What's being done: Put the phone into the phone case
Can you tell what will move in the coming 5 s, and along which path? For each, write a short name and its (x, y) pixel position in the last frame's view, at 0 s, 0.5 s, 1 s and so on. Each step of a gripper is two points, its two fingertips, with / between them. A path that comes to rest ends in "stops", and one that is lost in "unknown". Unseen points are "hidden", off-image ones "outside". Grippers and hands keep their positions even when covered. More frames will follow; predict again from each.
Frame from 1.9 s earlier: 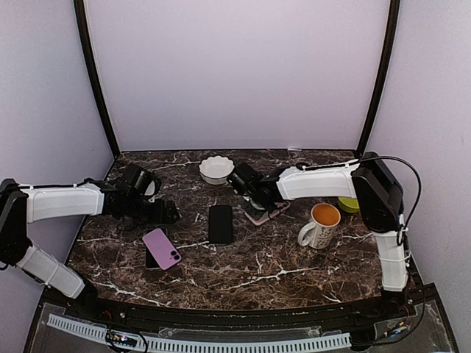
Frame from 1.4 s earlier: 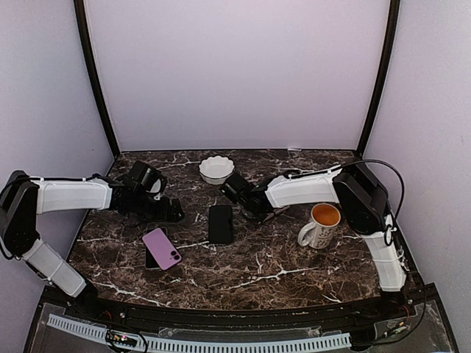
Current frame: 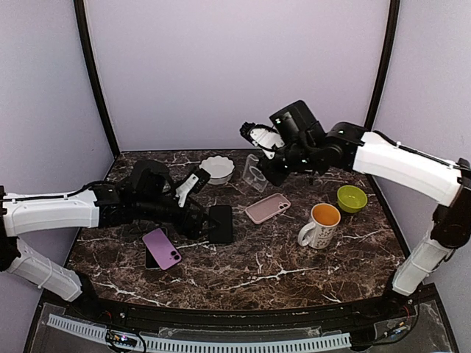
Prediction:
clear phone case with white ring: (255, 173) (239, 217) (228, 217) (227, 210) (241, 232) (256, 254) (269, 273) stops
robot's left gripper: (203, 208)/(218, 224) (221, 214)/(225, 228) (223, 218)/(223, 219) (223, 211)/(223, 212) (184, 214)/(206, 214) (170, 228)/(193, 226) (143, 223)/(168, 215) (129, 239)/(153, 228) (132, 237)/(153, 228) (138, 237)/(155, 231) (148, 237)/(160, 234)
robot's right gripper: (258, 168)/(259, 167) (239, 218)/(239, 217) (243, 225)/(255, 208) (237, 210)/(238, 210) (261, 255)/(261, 255) (278, 271)/(288, 271) (202, 233)/(232, 223) (159, 259)/(180, 239) (158, 261)/(176, 242) (180, 256)/(198, 238) (182, 259)/(199, 236)

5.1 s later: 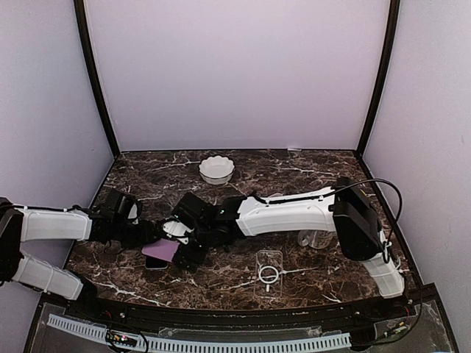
purple phone: (165, 251) (164, 253) (164, 252) (173, 254) (194, 237) (208, 234) (210, 239) (213, 217) (212, 176) (221, 182) (251, 220)
robot's left gripper: (148, 240)/(160, 237) (147, 242)/(159, 238) (147, 241)/(159, 238) (141, 222)/(157, 217) (164, 202)/(176, 217) (191, 226)/(190, 256) (197, 236)/(196, 238) (201, 223)/(202, 225) (210, 196)/(211, 197) (209, 192)/(215, 196) (195, 204)/(220, 222)
robot's right gripper: (178, 265)/(190, 239) (177, 270)/(184, 243) (177, 265)/(181, 244) (183, 266)/(188, 250) (204, 249)/(215, 238) (215, 247)/(226, 238) (214, 255)/(226, 246) (216, 199)/(236, 189) (198, 174)/(227, 171) (195, 175)/(216, 172) (244, 222)/(267, 219)

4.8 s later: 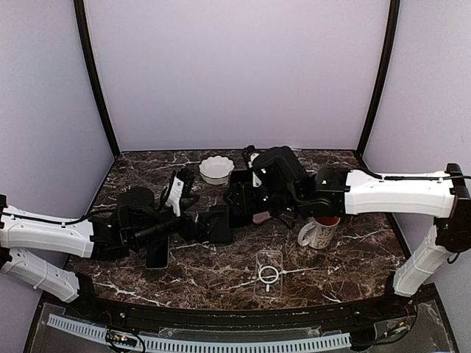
clear phone case with white ring: (269, 273) (269, 273) (269, 273) (271, 273) (273, 274) (273, 274) (274, 276) (277, 277) (261, 257) (253, 246) (252, 246)
purple phone: (241, 199) (267, 254) (269, 266) (286, 252) (306, 230) (312, 220) (309, 216) (311, 216) (297, 213) (277, 217) (251, 225)
robot's left gripper: (198, 197)/(223, 214) (197, 213)/(221, 231) (190, 221)/(212, 238) (213, 247)/(224, 265) (271, 236)/(279, 254) (268, 241)/(269, 257) (274, 250)/(273, 261) (276, 256)/(276, 257) (235, 234)/(235, 234) (216, 225)/(233, 233) (184, 201)/(210, 209)
robot's right gripper: (225, 197)/(248, 194) (250, 253)/(274, 250) (253, 265)/(277, 264) (265, 250)/(292, 247) (295, 214)/(320, 213) (297, 216)/(321, 213) (294, 211)/(319, 209) (296, 212)/(321, 210) (281, 207)/(305, 205) (264, 219)/(286, 212) (237, 228)/(255, 215)

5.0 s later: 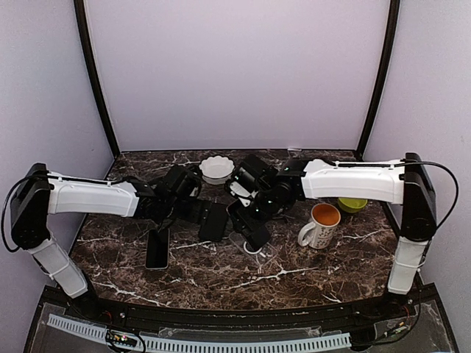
purple phone: (249, 225) (252, 235) (254, 240) (254, 243) stops
robot's left gripper: (183, 203)/(209, 210) (179, 208)/(205, 214) (179, 208)/(205, 214) (179, 208)/(205, 215) (179, 208)/(205, 215) (179, 208)/(205, 215) (184, 211)/(210, 217) (192, 215)/(216, 223) (191, 215)/(215, 223) (187, 209)/(212, 217) (185, 209)/(210, 217)
robot's right gripper: (237, 229)/(254, 216) (241, 238)/(256, 225) (241, 243)/(257, 231) (241, 246)/(257, 234) (242, 248)/(258, 235) (243, 252)/(262, 237) (250, 241)/(265, 232) (264, 247)/(268, 245) (265, 252)/(272, 248) (250, 261)/(274, 245) (255, 262)/(274, 249)

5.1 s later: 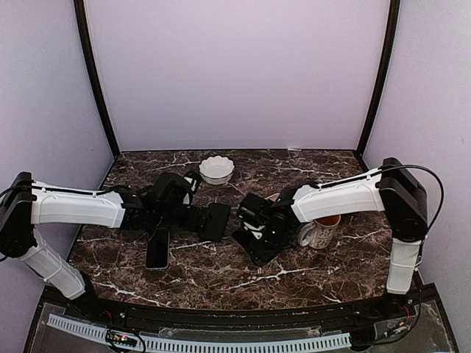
clear phone case with white ring: (255, 246) (234, 196) (229, 183) (227, 208) (229, 222) (230, 228) (230, 231) (228, 233) (231, 259) (244, 274) (249, 275)
purple phone: (255, 246) (234, 196) (229, 183) (227, 208) (229, 222) (230, 228) (230, 231) (228, 233) (231, 259) (244, 274) (249, 275)
robot's left gripper: (186, 209)/(211, 218) (203, 190)/(222, 193) (216, 176)/(217, 176) (218, 198)/(218, 199) (219, 217)/(219, 219) (220, 212)/(219, 213) (221, 214)/(220, 216) (219, 216)/(219, 218) (199, 197)/(215, 211) (175, 216)/(201, 222) (168, 219)/(194, 224)
robot's right gripper: (255, 262)/(273, 249) (231, 214)/(254, 202) (227, 214)/(250, 199) (236, 223)/(258, 195) (236, 220)/(237, 216) (237, 220)/(237, 217) (230, 221)/(232, 207) (230, 228)/(232, 216) (230, 247)/(231, 246) (247, 264)/(258, 264) (233, 213)/(256, 206)

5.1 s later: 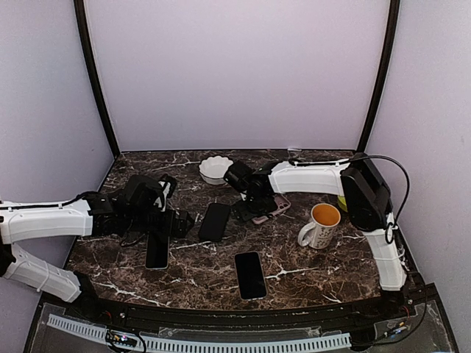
clear phone case with white ring: (250, 275) (250, 275) (250, 275) (250, 275) (250, 275) (250, 275) (250, 275) (255, 273) (265, 267) (274, 263) (274, 263)
purple phone: (250, 275) (250, 275) (250, 275) (250, 275) (250, 275) (250, 275) (250, 275) (255, 273) (265, 267) (274, 263) (274, 263)
pink phone case: (267, 208) (266, 209) (238, 245) (213, 285) (218, 289) stops
robot's left gripper: (167, 217)/(193, 223) (165, 215)/(192, 222) (157, 221)/(184, 224) (150, 223)/(178, 224) (147, 229)/(175, 230) (146, 231)/(173, 233) (145, 232)/(173, 234) (145, 232)/(173, 234) (146, 232)/(173, 234) (143, 236)/(170, 238) (141, 240)/(168, 241)
robot's right gripper: (242, 219)/(263, 210) (250, 219)/(250, 219) (217, 247)/(217, 247) (216, 314)/(216, 310) (214, 279)/(236, 256) (232, 279)/(262, 265) (237, 277)/(268, 264) (236, 288)/(266, 276) (258, 274)/(285, 265) (248, 261)/(277, 249) (233, 280)/(244, 275)

